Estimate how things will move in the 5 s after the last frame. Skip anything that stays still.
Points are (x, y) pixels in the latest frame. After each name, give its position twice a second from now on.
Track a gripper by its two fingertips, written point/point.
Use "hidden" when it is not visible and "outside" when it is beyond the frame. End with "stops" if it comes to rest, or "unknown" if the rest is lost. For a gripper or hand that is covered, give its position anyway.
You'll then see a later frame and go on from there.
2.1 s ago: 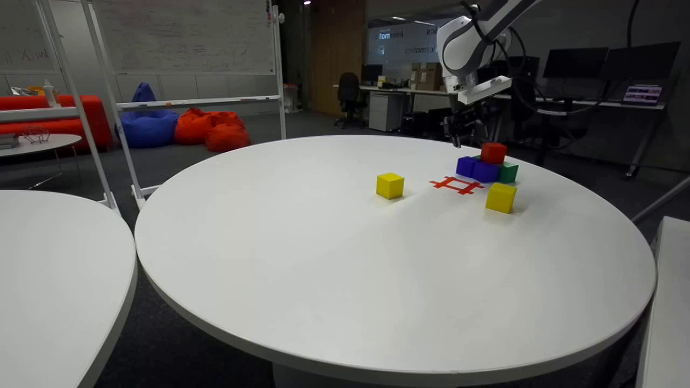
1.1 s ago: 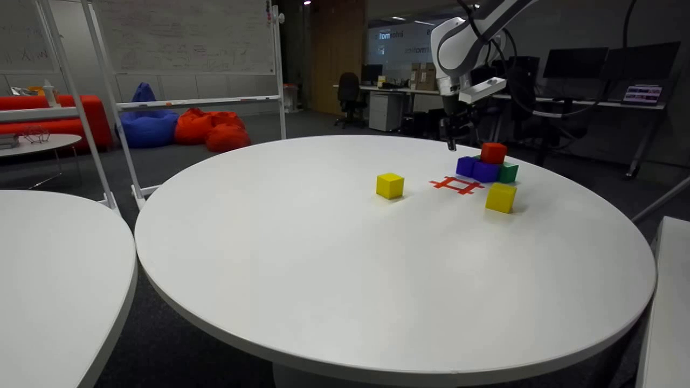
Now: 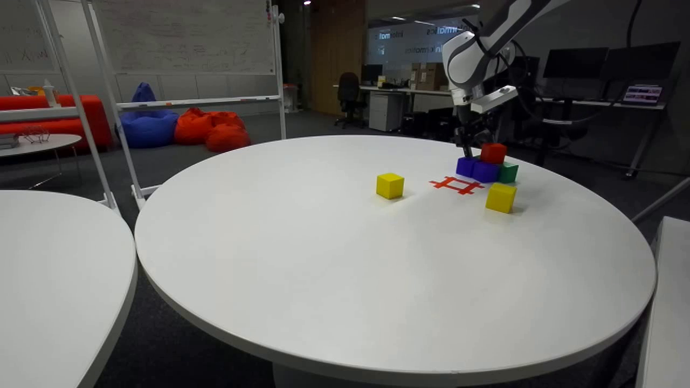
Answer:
gripper: (492, 145)/(472, 157) (492, 145)/(472, 157) (494, 146)/(472, 157) (501, 147)/(477, 157) (500, 156)/(473, 160) (500, 156)/(472, 160) (500, 156)/(472, 160) (501, 155)/(474, 158) (508, 156)/(480, 158) stops

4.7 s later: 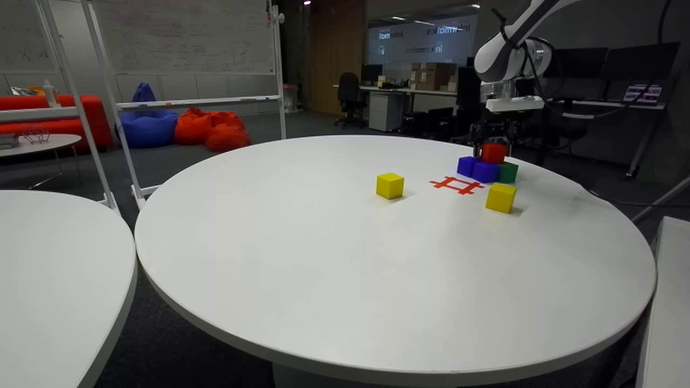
red cube: (493, 153) (493, 153) (493, 153) (493, 153) (493, 153) (494, 153) (495, 152) (497, 149) (501, 143) (504, 140) (507, 137)
gripper: (508, 156)/(480, 158) (507, 156)/(479, 158) (508, 157)/(479, 159) (509, 158)/(480, 160) (509, 157)/(479, 159) (505, 159)/(483, 160) (502, 158)/(484, 159) (501, 156)/(484, 157) (511, 147)/(493, 147) (517, 140)/(499, 140) (517, 140)/(499, 141)

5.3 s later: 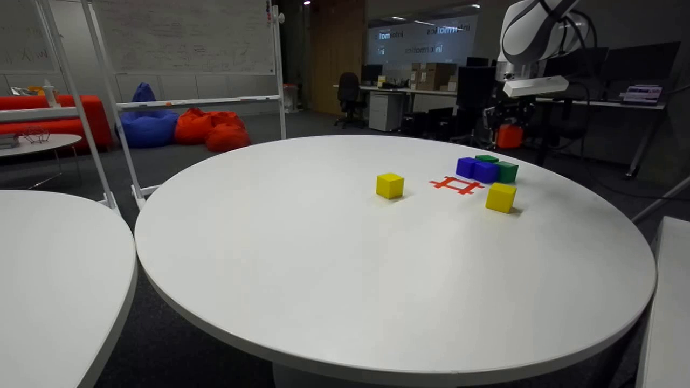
red cube: (509, 136) (500, 140) (492, 143) (489, 143) (486, 144) (485, 147) (485, 149) (493, 141) (503, 130) stops
gripper: (513, 140)/(496, 143) (503, 144)/(487, 148) (493, 147)/(478, 152) (490, 146)/(476, 151) (487, 145)/(474, 151) (487, 150)/(474, 155) (487, 152)/(473, 157) (495, 144)/(481, 149) (508, 129)/(493, 134) stops

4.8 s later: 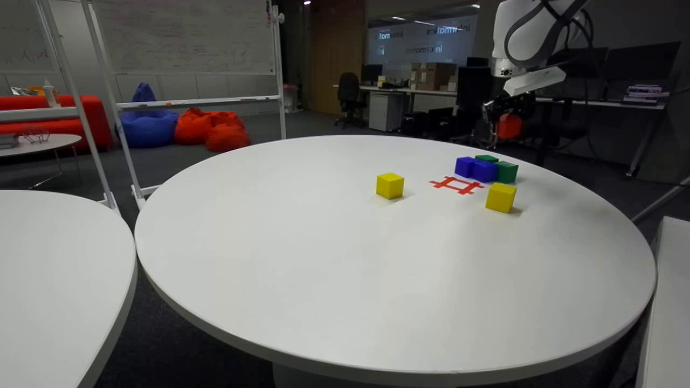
red cube: (508, 126) (493, 129) (478, 132) (467, 134) (463, 136) (463, 136) (461, 140) (451, 145) (446, 147) (446, 148) (455, 155)
gripper: (511, 128)/(495, 133) (494, 131)/(480, 137) (477, 134)/(465, 140) (464, 136)/(453, 143) (461, 138)/(450, 145) (461, 138)/(450, 145) (460, 141)/(450, 148) (448, 148)/(439, 155) (443, 150)/(436, 157) (444, 150)/(436, 157) (451, 156)/(444, 164)

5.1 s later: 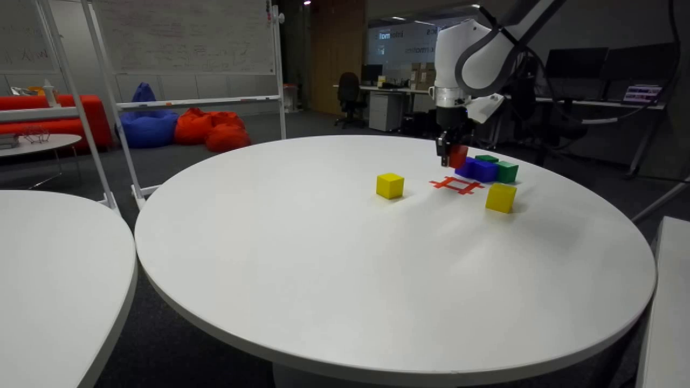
red cube: (456, 156) (464, 167) (466, 172) (464, 172) (462, 172) (460, 174) stops
gripper: (452, 158)/(445, 166) (462, 169)/(456, 178) (464, 173)/(457, 182) (461, 174)/(455, 182) (457, 174)/(451, 183) (457, 173)/(450, 183) (459, 168)/(448, 183) (459, 168)/(448, 183) (459, 168)/(448, 183) (457, 161)/(447, 176) (469, 122)/(459, 141)

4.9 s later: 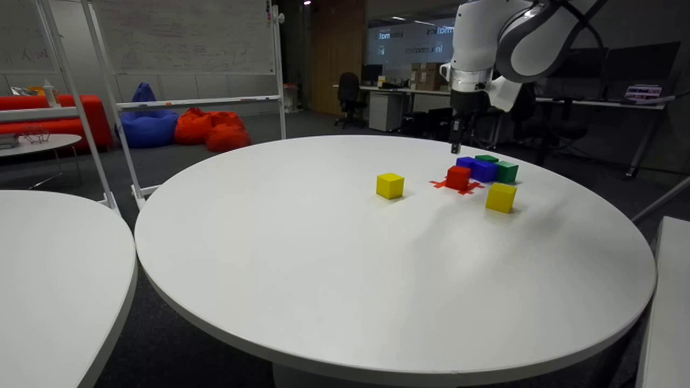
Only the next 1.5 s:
gripper: (464, 135)/(455, 153) (483, 97)/(472, 118) (490, 90)/(479, 112) (491, 91)/(479, 113)

